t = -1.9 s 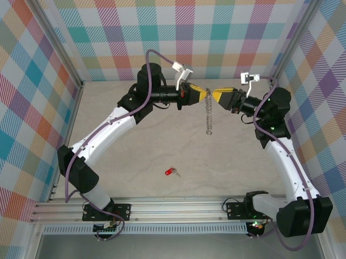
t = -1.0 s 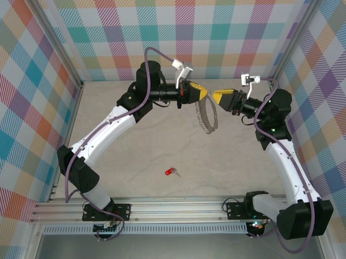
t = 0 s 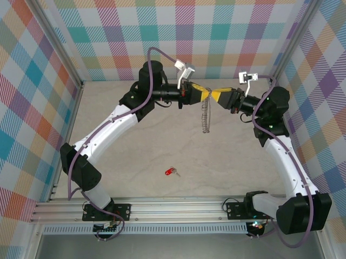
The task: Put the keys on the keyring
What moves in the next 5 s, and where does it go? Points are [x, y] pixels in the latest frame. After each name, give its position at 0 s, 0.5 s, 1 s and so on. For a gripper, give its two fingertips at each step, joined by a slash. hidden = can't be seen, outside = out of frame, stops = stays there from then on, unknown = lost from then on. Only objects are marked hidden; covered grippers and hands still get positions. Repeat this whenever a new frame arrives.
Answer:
large metal keyring: [206, 111] [208, 111] [206, 107] [207, 101] [208, 99] [208, 100] [208, 101] [208, 101] [209, 101] [212, 106] [210, 112]
robot's left gripper: [208, 94]/[208, 94] [208, 93]/[208, 93] [195, 84]/[202, 88] [199, 76]/[201, 78] [207, 81]/[208, 82] [208, 80]/[210, 82] [211, 79]/[212, 80] [211, 79]/[212, 80] [211, 80]/[211, 80] [213, 85]/[213, 85] [213, 92]/[213, 92]
robot's right gripper: [212, 94]/[212, 93] [211, 94]/[211, 94] [214, 88]/[214, 87] [215, 80]/[215, 80] [216, 79]/[216, 79] [215, 80]/[215, 80] [215, 80]/[215, 80] [215, 80]/[215, 80] [215, 80]/[215, 80] [216, 82]/[216, 80] [224, 89]/[226, 87]

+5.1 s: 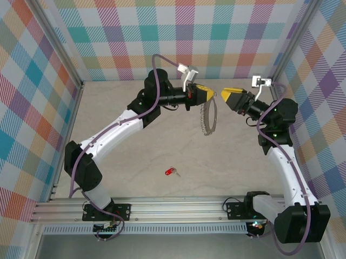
robot's left gripper: [212, 92]/[212, 93] [213, 94]/[213, 94] [214, 93]/[214, 93] [214, 94]/[214, 94] [214, 95]/[214, 95] [215, 94]/[215, 94] [206, 88]/[210, 93] [203, 88]/[207, 91] [205, 88]/[206, 90] [208, 90]/[209, 92] [210, 88]/[211, 91]
robot's right gripper: [223, 92]/[224, 90] [219, 98]/[220, 96] [219, 98]/[219, 96] [221, 99]/[222, 97] [219, 98]/[220, 95] [217, 97]/[217, 97] [218, 96]/[218, 96] [219, 91]/[219, 90] [215, 91]/[215, 91] stops

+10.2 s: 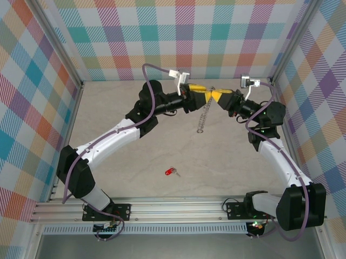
large metal keyring: [206, 110] [205, 111] [207, 111] [209, 110] [206, 111] [207, 112] [208, 112] [208, 111] [208, 112] [205, 112] [194, 113]
robot's left gripper: [206, 90]/[211, 94] [205, 93]/[208, 97] [208, 92]/[211, 96] [208, 92]/[211, 97] [204, 87]/[209, 93] [207, 91]/[210, 95] [208, 91]/[210, 94] [210, 91]/[211, 93] [210, 92]/[210, 92] [209, 93]/[209, 93] [196, 95]/[197, 96]
robot's right gripper: [213, 93]/[213, 92] [213, 92]/[213, 92] [213, 92]/[213, 92] [213, 92]/[213, 92] [213, 92]/[213, 92] [213, 92]/[213, 92] [213, 92]/[213, 92] [213, 92]/[213, 92] [213, 92]/[213, 92] [213, 97]/[215, 92] [217, 117]/[224, 116]

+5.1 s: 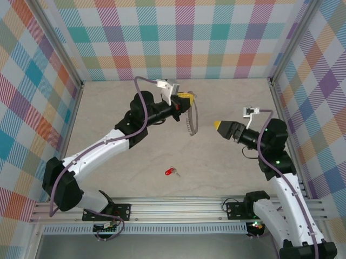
large metal keyring: [192, 113] [178, 106] [165, 102] [154, 99] [146, 99] stops
robot's left gripper: [192, 96]/[192, 96] [176, 88]/[176, 88] [157, 84]/[157, 84] [144, 80]/[144, 80] [139, 81]/[139, 81] stops
robot's right gripper: [215, 123]/[222, 124] [194, 157]/[202, 159] [180, 168]/[188, 166] [171, 170]/[177, 167] [168, 170]/[173, 166] [171, 170]/[175, 168] [173, 168]/[173, 168] [176, 162]/[176, 162] [173, 166]/[180, 163] [171, 165]/[177, 163] [172, 167]/[175, 165]

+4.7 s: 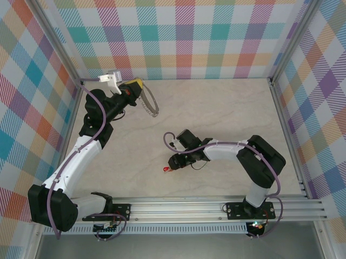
large metal keyring: [148, 98] [148, 99] [149, 99] [153, 100] [156, 101] [177, 112] [192, 118] [196, 120] stops
key with red tag: [168, 169] [168, 169] [172, 164] [184, 153] [195, 141] [204, 122] [207, 110] [203, 110] [200, 111] stops
robot's left gripper: [140, 80]/[140, 80] [140, 80]/[140, 80] [140, 80]/[140, 80] [140, 81]/[140, 81] [152, 85]/[153, 85] [181, 97]/[181, 97] [193, 103]/[193, 104] [196, 103]/[196, 103] [197, 103]/[198, 103] stops
robot's right gripper: [171, 166]/[176, 163] [172, 167]/[175, 166] [175, 168]/[175, 168] [181, 155]/[181, 155] [196, 138]/[196, 138] [210, 115]/[210, 115] [210, 105]/[210, 105] [205, 105]/[205, 105] [203, 106]/[203, 106] stops

